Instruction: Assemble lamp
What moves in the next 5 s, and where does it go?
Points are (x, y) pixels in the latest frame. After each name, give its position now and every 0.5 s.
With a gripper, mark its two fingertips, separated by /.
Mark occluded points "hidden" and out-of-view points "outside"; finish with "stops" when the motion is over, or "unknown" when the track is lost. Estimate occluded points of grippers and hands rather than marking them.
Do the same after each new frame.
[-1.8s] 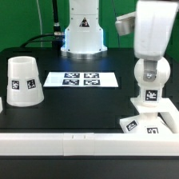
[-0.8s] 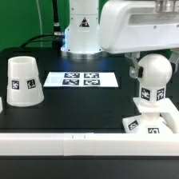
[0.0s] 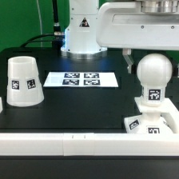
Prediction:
gripper: (138, 73)/(172, 76) (143, 71)/(171, 77) (142, 72)/(172, 78) (138, 73)/outside (137, 75)/(177, 73) (140, 77)/(175, 71) (143, 78)/(169, 70) (155, 80)/(158, 71) (170, 82)/(153, 72) (168, 81)/(151, 73) (163, 81)/(155, 73)

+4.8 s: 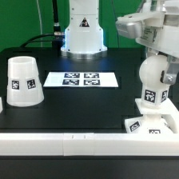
white lamp bulb: (156, 80) (157, 79) (157, 79) (154, 78) (146, 76) (143, 75) stops
white lamp base: (152, 123) (152, 123) (152, 122) (148, 121) (141, 118) (139, 117) stops
gripper: (167, 81)/(152, 73) (158, 80)/(160, 74) (151, 78)/(168, 75) (143, 77)/(169, 75) (130, 73)/(163, 75) (128, 71)/(169, 73) (113, 39)/(153, 40) (112, 39)/(152, 40) (67, 35)/(103, 34) (54, 35)/(90, 35) (27, 42)/(59, 42)

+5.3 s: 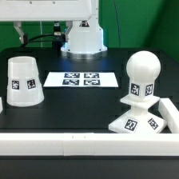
white lampshade: (24, 82) (24, 82) (24, 82) (24, 81) (27, 79) (49, 63) (70, 48) (89, 35) (112, 19) (134, 19) (146, 39)
gripper: (28, 43)/(60, 42) (26, 57)/(57, 55) (26, 66)/(55, 65) (36, 66)/(45, 65) (39, 64)/(41, 64) (68, 44)/(70, 44) (80, 33)/(82, 32) (111, 8)/(113, 8) outside outside (166, 20)/(168, 19)

